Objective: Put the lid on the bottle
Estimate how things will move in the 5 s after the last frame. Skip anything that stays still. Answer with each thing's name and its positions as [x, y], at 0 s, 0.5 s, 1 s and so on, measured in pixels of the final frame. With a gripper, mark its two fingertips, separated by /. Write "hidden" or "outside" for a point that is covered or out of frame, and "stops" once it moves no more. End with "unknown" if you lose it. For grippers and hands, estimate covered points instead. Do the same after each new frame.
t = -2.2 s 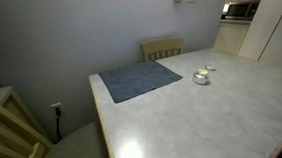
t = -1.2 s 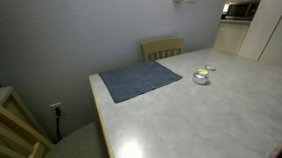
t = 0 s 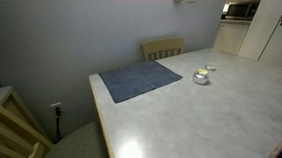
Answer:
gripper: outside [280, 21]/outside [260, 26]/[260, 27] [225, 38]/[217, 38] [218, 42]/[208, 41] [224, 45]/[214, 44] [219, 57]/[208, 57] [215, 60]/[203, 59] [217, 60]/[204, 59] [219, 62]/[206, 61] [218, 63]/[205, 62]

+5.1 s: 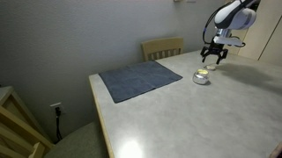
round silver lid: [210, 68] [210, 68] [210, 68] [212, 68] [214, 69] stops
gripper: [217, 64]/[204, 63] [213, 67]/[200, 66] [214, 67]/[200, 66] [217, 68]/[203, 67] [219, 68]/[205, 67] [223, 67]/[208, 65] [227, 64]/[212, 62] [224, 66]/[209, 64] [220, 69]/[206, 68] stops

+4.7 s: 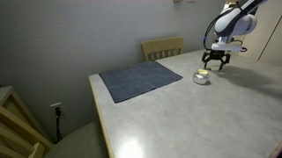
round silver lid: [215, 69] [217, 69] [218, 69] [218, 69] [218, 69] [218, 69] [217, 69] [215, 69] [213, 70] [209, 67] [204, 65]
gripper: [220, 69]/[206, 68] [223, 69]/[209, 68] [225, 70]/[211, 68] [226, 70]/[212, 68] [223, 71]/[209, 69] [223, 71]/[209, 69] [223, 71]/[209, 69] [220, 70]/[210, 69] [219, 70]/[208, 71] [213, 65]/[203, 68] [208, 63]/[199, 67]

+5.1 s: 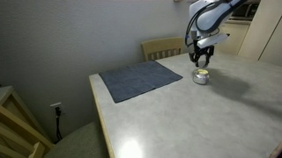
round silver lid: [202, 65] [201, 65] [201, 66] [203, 67] [204, 67] [206, 67] [208, 67] [210, 70] [209, 70] [204, 69] [199, 68]
shiny silver jar: [201, 77] [201, 77] [201, 77] [201, 77] [201, 77] [201, 77] [201, 77] [201, 77] [200, 76] [198, 75] [196, 75]
gripper: [207, 63]/[198, 66] [204, 63]/[196, 67] [204, 63]/[198, 68] [206, 63]/[199, 69] [206, 65]/[201, 70] [206, 63]/[202, 69] [207, 65]/[205, 69] [210, 68]/[210, 73] [210, 68]/[210, 73] [203, 67]/[202, 72] [198, 67]/[197, 72]

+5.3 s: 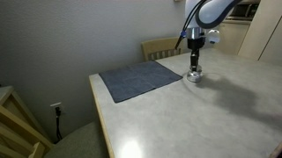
round silver lid: [196, 68] [193, 67] [192, 68] [190, 67] [188, 66] [188, 64] [188, 65] [189, 67] stops
gripper: [196, 66]/[195, 71] [193, 65]/[192, 70] [192, 65]/[191, 70] [191, 66]/[188, 70] [189, 64]/[185, 68] [190, 63]/[183, 65] [193, 64]/[185, 65] [194, 68]/[185, 69] stops

